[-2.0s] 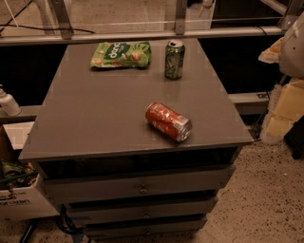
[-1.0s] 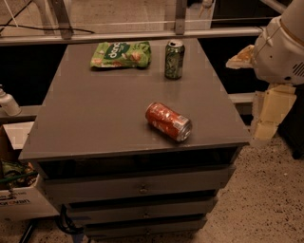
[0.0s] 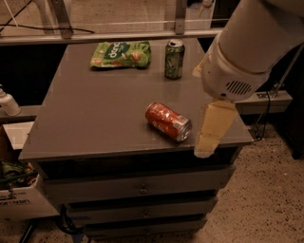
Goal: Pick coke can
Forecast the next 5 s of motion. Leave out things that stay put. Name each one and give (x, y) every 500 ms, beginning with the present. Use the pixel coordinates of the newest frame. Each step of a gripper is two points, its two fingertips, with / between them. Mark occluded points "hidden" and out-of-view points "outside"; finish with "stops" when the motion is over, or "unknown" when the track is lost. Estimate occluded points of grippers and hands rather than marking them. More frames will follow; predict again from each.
robot gripper: (202, 154)/(194, 73) (183, 153)/(186, 73) (178, 153)/(185, 73) (179, 135)/(196, 64) (168, 125)/(190, 61) (157, 122)/(181, 62) (150, 122)/(173, 65) (146, 123)/(169, 66) (135, 122)/(157, 65) (150, 133)/(173, 77) (168, 145)/(193, 92)

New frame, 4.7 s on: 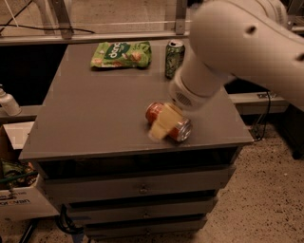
robot gripper: (154, 137)/(178, 82) (175, 149)/(201, 97) (196, 162)/(225, 113) (210, 165)/(241, 118) (207, 156)/(239, 107) (200, 150)/(230, 102) (186, 149)/(214, 101) (175, 146)/(202, 98) (169, 148)/(194, 102) (164, 149)/(185, 108) (161, 140)/(175, 115)

